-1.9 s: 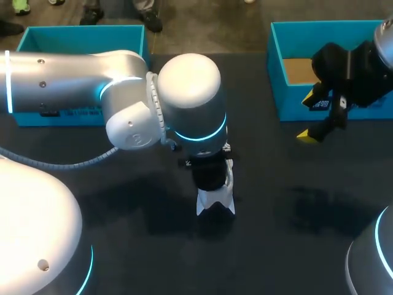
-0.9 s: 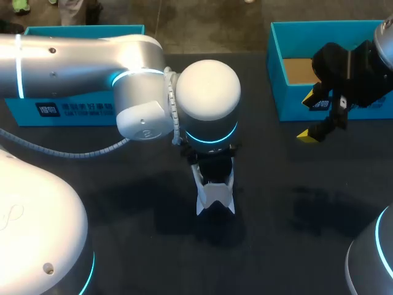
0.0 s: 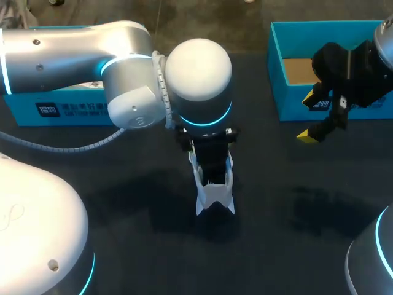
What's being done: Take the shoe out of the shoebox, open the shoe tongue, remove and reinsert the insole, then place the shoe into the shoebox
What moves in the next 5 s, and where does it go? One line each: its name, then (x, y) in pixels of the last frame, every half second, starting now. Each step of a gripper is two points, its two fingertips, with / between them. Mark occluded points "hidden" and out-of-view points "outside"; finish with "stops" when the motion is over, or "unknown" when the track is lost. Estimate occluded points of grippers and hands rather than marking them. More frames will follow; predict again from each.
robot's left gripper: (225, 142)/(193, 149) (219, 125)/(187, 131) (212, 126)/(197, 128) (212, 139)/(199, 141) (217, 149)/(203, 150) (216, 142)/(202, 143) (218, 154)/(204, 155) (218, 149)/(203, 150) (218, 151)/(202, 153) (204, 136)/(176, 151) (204, 135)/(176, 152)

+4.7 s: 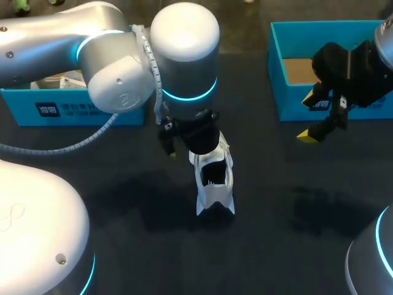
white and beige sneaker: (212, 168) (212, 168) (212, 168) (212, 168) (212, 168) (212, 168) (212, 168) (212, 167) (212, 159) (208, 140) (204, 116)
robot's left gripper: (204, 136)/(175, 152) (204, 132)/(179, 154) (198, 135)/(187, 166) (204, 150)/(199, 183) (214, 173)/(211, 207) (216, 185)/(217, 218) (213, 191)/(214, 218) (215, 202)/(216, 212) (216, 204)/(216, 209) (209, 182)/(209, 187) (201, 157)/(201, 162)
robot's right gripper: (302, 139)/(306, 108) (303, 137)/(308, 106) (327, 132)/(331, 100) (336, 133)/(339, 100) stops

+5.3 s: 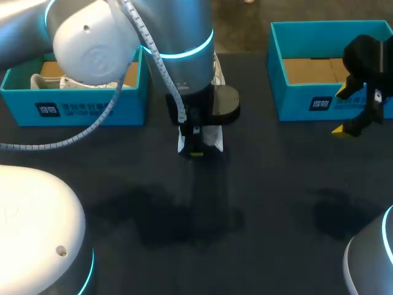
white and beige sneaker: (201, 103) (194, 95) (166, 84) (124, 72) (93, 57) (65, 42) (57, 38) (52, 34) (44, 28) (37, 22) (50, 21)
robot's left gripper: (198, 148)/(198, 154) (195, 149)/(194, 154) (156, 128)/(154, 133) (110, 110)/(108, 114) (76, 92)/(74, 96) (48, 72)/(46, 75) (41, 66)/(39, 69) (42, 65)/(40, 68) (25, 57)/(23, 60) (18, 47)/(15, 50) (16, 40)/(12, 42)

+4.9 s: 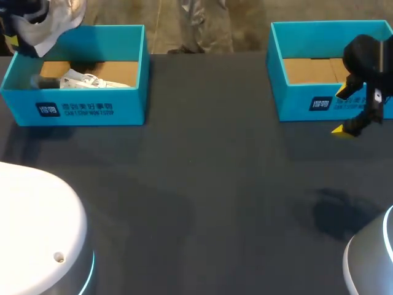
white and beige sneaker: (48, 20) (57, 24) (56, 28) (58, 31) (58, 35) (62, 36) (69, 39) (78, 44) (84, 49) (88, 54) (91, 59)
robot's left gripper: (18, 41)/(14, 43) (14, 42)/(8, 43) (6, 38)/(0, 39) (3, 30)/outside (3, 30)/outside (7, 30)/(1, 29) (20, 34)/(14, 32) (32, 40)/(27, 39) (43, 47)/(39, 46) (47, 55)/(43, 54) (51, 57)/(46, 56)

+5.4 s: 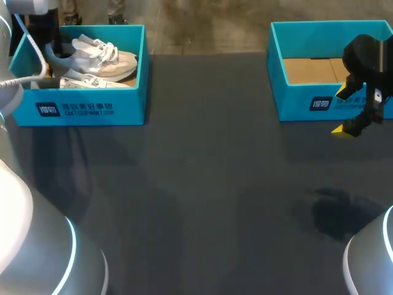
robot's left gripper: (55, 58)/(43, 56) (60, 53)/(36, 50) (52, 41)/(29, 38) (45, 37)/(16, 35) (41, 43)/(11, 41) (39, 51)/(9, 48) (41, 65)/(13, 63) (35, 75)/(20, 73) (38, 82)/(27, 81) (41, 87)/(29, 86) (44, 92)/(31, 91)

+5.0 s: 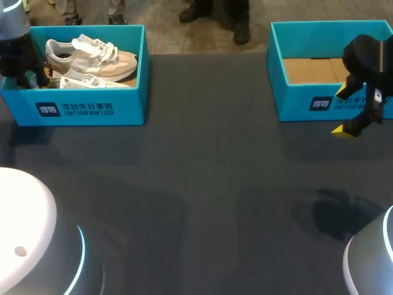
white sneaker with black logo: (82, 89) (82, 87) (82, 86) (77, 77) (71, 68) (65, 58) (61, 49) (58, 40) (73, 51) (93, 67) (106, 76)
robot's left gripper: (44, 92)/(31, 91) (44, 97)/(33, 96) (40, 96)/(34, 96) (35, 92)/(30, 91) (26, 74)/(21, 73) (17, 53)/(13, 52) (8, 40)/(3, 39) (7, 40)/(3, 39) (13, 47)/(7, 47) (34, 64)/(28, 64) (60, 87)/(54, 85)

